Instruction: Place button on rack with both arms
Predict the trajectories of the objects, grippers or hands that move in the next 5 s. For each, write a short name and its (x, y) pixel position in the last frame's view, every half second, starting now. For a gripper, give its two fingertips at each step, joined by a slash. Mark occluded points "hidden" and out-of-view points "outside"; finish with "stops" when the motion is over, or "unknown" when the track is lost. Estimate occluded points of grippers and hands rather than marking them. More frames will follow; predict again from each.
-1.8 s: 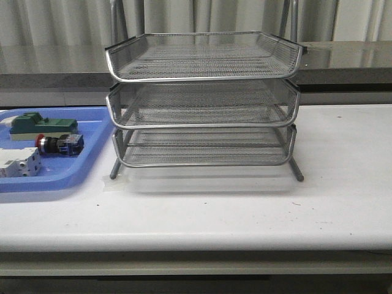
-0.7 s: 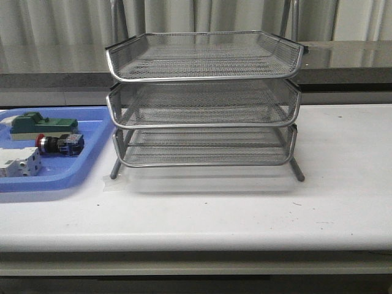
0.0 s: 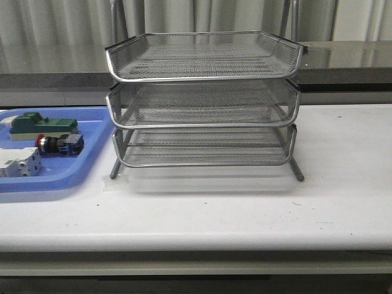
silver wire mesh tray: (203, 104) (203, 104) (203, 104) (203, 104) (203, 104) (203, 107) (203, 113) (204, 123) (205, 130) (203, 133) (203, 133)
robot's right gripper: outside outside (378, 68)/outside (325, 88)/(350, 114) (293, 105)/(314, 127) (280, 111)/(293, 125) (285, 124)/(289, 129) (303, 155)/(308, 161) (313, 173)/(318, 179) (311, 166)/(336, 190) (337, 142)/(366, 167)

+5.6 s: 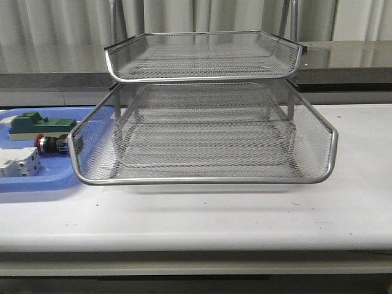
robot's left gripper: outside outside outside outside outside outside outside outside outside outside/(5, 31) (31, 84)/(44, 96)

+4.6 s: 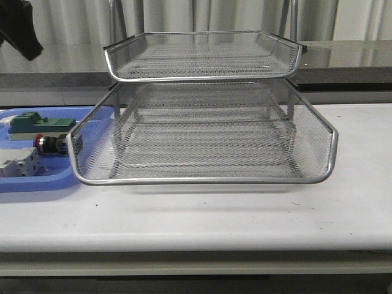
red-capped push button switch: (59, 145) (59, 145) (59, 145) (59, 145) (60, 127) (53, 79) (51, 40) (56, 18) (142, 51) (180, 94) (201, 135)
robot's left gripper: outside/(20, 43) (38, 96)/(50, 108) (62, 123)/(71, 137) (61, 133)/(69, 147) (60, 134)/(64, 141) (54, 67)/(60, 74) outside/(37, 6) outside/(46, 2) (154, 17)/(159, 24) (194, 93)/(200, 102) (197, 90)/(208, 105)

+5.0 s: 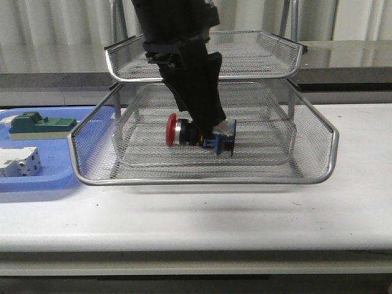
robot's left gripper: (197, 90)/(208, 105) (188, 64)/(200, 78) outside outside outside outside stops
robot's right gripper: outside outside outside outside outside outside outside outside outside (376, 77)/(376, 77) (259, 169)/(259, 169)

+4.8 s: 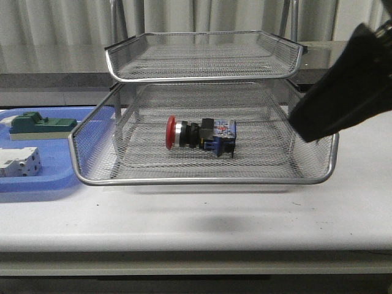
red-capped push button switch: (201, 135) (201, 135) (202, 128) (203, 120) (203, 107) (202, 103) stops
silver wire mesh tray: (203, 133) (203, 133) (204, 128) (204, 121) (204, 110) (203, 107) stops
robot's right gripper: (300, 125)/(300, 125) (230, 211)/(231, 211) (226, 203)/(226, 203) (244, 179)/(244, 179) (250, 139)/(250, 139) (249, 137)/(249, 137) outside outside outside stops

